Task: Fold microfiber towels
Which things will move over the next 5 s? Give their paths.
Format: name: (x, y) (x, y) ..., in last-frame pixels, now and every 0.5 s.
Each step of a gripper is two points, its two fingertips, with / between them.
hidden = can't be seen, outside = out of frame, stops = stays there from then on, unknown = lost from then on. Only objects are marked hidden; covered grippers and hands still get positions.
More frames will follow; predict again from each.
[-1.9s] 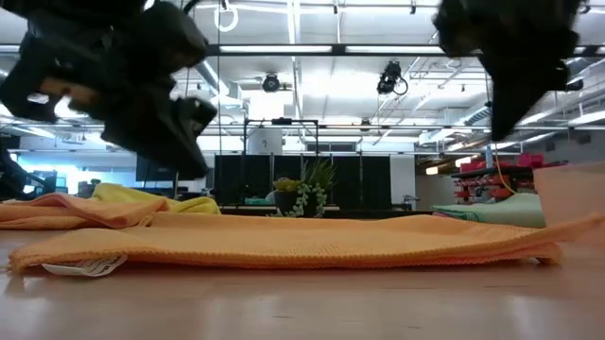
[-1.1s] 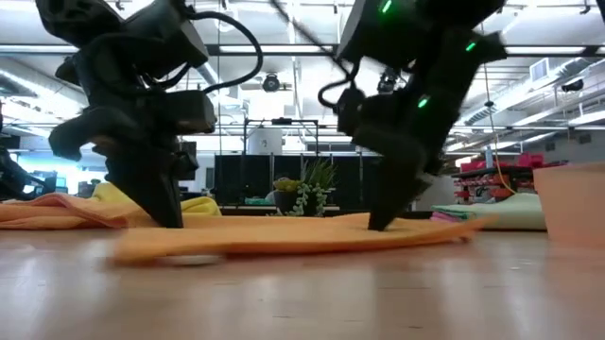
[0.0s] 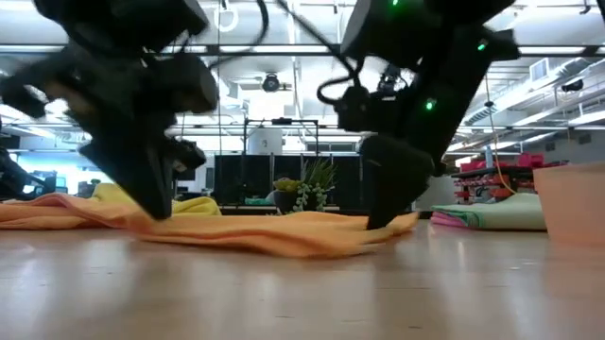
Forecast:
orange microfiber towel: (276, 233) (294, 231) (290, 234) (318, 235) (325, 235) (326, 235) (326, 235) (325, 235) (323, 230) (317, 230) (308, 236)
robot's left gripper: (159, 216)/(158, 216) (219, 178)/(218, 178) (199, 236)/(198, 236) (236, 175)/(229, 174) (227, 223)/(194, 227) (225, 228)/(202, 231) (219, 229)/(210, 230) (215, 230)/(213, 230) (230, 210)/(229, 210) (223, 191)/(220, 193) (195, 210)/(194, 210)
robot's right gripper: (374, 231)/(374, 231) (365, 135)/(365, 135) (369, 244)/(369, 244) (455, 155)/(451, 155) (476, 188)/(454, 180) (495, 229)/(465, 214) (488, 243)/(458, 227) (480, 256)/(463, 247) (425, 201)/(424, 201) (418, 235)/(418, 235) (436, 263)/(435, 263)

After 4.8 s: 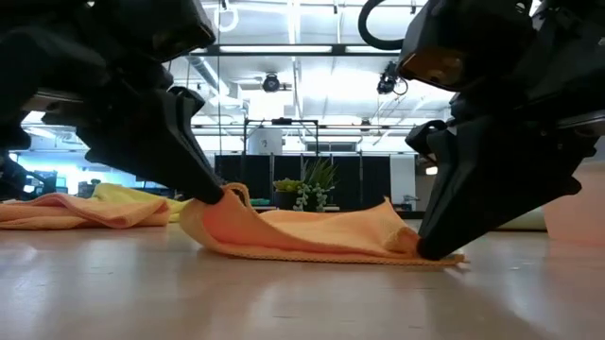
orange microfiber towel: (310, 235) (306, 236) (302, 237) (297, 237) (295, 237) (294, 236) (293, 237) (291, 238) (283, 238) stops
robot's left gripper: (216, 197)/(215, 198) (176, 208)/(169, 212) (172, 181)/(160, 185) (190, 253)/(189, 254) (165, 252)/(164, 253) (198, 228)/(195, 229) (196, 229)/(195, 230) (192, 232)/(191, 233) (169, 243)/(168, 244) (181, 216)/(180, 216) (135, 245)/(133, 246)
robot's right gripper: (428, 258)/(427, 258) (431, 265)/(430, 265) (429, 267)/(429, 266) (429, 267)/(428, 267) (434, 271)/(433, 270) (420, 217)/(420, 217) (447, 239)/(440, 237) (419, 204)/(408, 204) (415, 269)/(414, 269) (408, 265)/(408, 265) (407, 261)/(407, 261)

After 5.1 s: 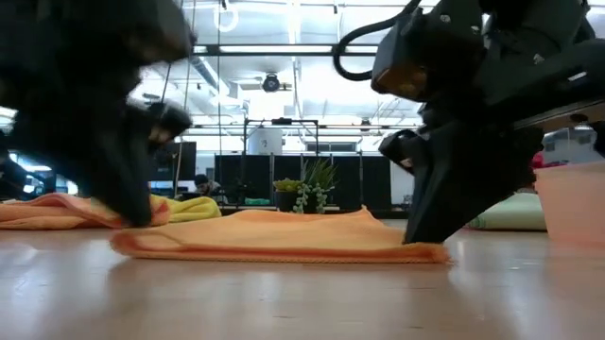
orange microfiber towel: (280, 238) (282, 238) (281, 238) (270, 238) (269, 238) (267, 239) (263, 239) (256, 240) (254, 226) (272, 156) (290, 160)
robot's left gripper: (145, 221)/(144, 221) (255, 187)/(255, 187) (258, 215)/(257, 215) (243, 224)/(242, 225) (242, 165)/(241, 165) (120, 171)/(98, 170) (137, 249)/(60, 268) (115, 262)/(74, 273) (101, 277)/(83, 282) (17, 107)/(10, 104) (199, 147)/(199, 147)
robot's right gripper: (412, 247)/(412, 247) (343, 148)/(343, 148) (345, 219)/(345, 219) (345, 229)/(346, 229) (340, 161)/(340, 161) (396, 146)/(387, 147) (398, 153)/(375, 158) (421, 257)/(388, 247) (414, 294)/(401, 286) (484, 128)/(481, 130) (403, 157)/(403, 157)

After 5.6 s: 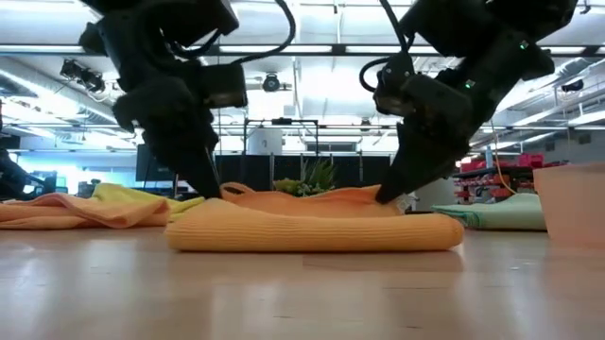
orange microfiber towel: (313, 224) (310, 229) (310, 230) (312, 227) (314, 229) (314, 229) (316, 229) (316, 229) (316, 229) (334, 212) (365, 186)
robot's left gripper: (216, 202)/(215, 202) (231, 167)/(230, 166) (234, 182)/(234, 182) (230, 222)/(230, 222) (247, 169)/(247, 169) (238, 187)/(238, 187) (259, 159)/(260, 156) (213, 210)/(227, 197) (213, 237)/(237, 220) (225, 248)/(241, 238) (258, 227)/(259, 226)
robot's right gripper: (379, 201)/(380, 202) (368, 147)/(373, 154) (367, 209)/(367, 209) (374, 229)/(375, 229) (373, 177)/(374, 178) (387, 220)/(387, 220) (383, 177)/(384, 178) (399, 179)/(415, 195) (395, 220)/(419, 236) (379, 230)/(400, 242) (379, 213)/(380, 214)

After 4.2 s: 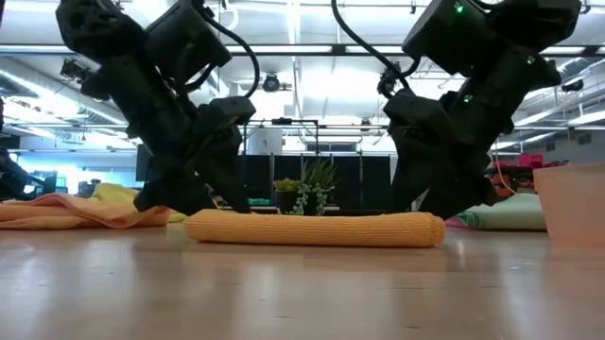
orange microfiber towel: (316, 229) (346, 202) (377, 175) (431, 166) (501, 168) (520, 180) (517, 185) (513, 193) (509, 201) stops
robot's left gripper: (217, 242)/(239, 228) (228, 249)/(237, 244) (299, 179)/(300, 178) (375, 81)/(376, 80) (448, 144)/(449, 143) (457, 175)/(458, 174) (442, 183)/(451, 178) (431, 181)/(453, 170) (458, 164)/(460, 164) (455, 198)/(456, 198) (422, 162)/(426, 161)
robot's right gripper: (388, 223)/(413, 239) (377, 235)/(389, 241) (387, 174)/(388, 175) (452, 111)/(452, 111) (525, 140)/(525, 141) (533, 157)/(534, 156) (539, 161)/(541, 161) (533, 158)/(548, 152) (523, 142)/(528, 142) (512, 133)/(512, 133) (502, 130)/(502, 130)

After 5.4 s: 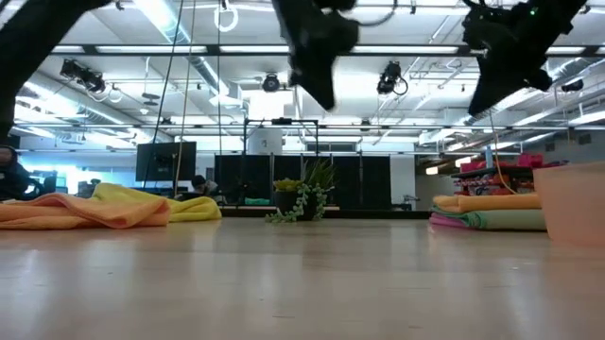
robot's left gripper: (330, 109)/(332, 107) (257, 23)/(257, 21) (159, 22)/(159, 22) (40, 157)/(29, 154) outside (102, 181)/(74, 189) (91, 214)/(67, 225) (82, 168)/(68, 169) (53, 188)/(38, 190) (58, 191)/(49, 192) (66, 189)/(66, 189)
robot's right gripper: (471, 114)/(472, 115) (417, 93)/(417, 94) (369, 111)/(370, 112) (352, 128)/(353, 129) (351, 134)/(352, 135) (350, 139)/(350, 139) (358, 148)/(359, 148) (359, 148)/(359, 149) (363, 146)/(363, 146) stops

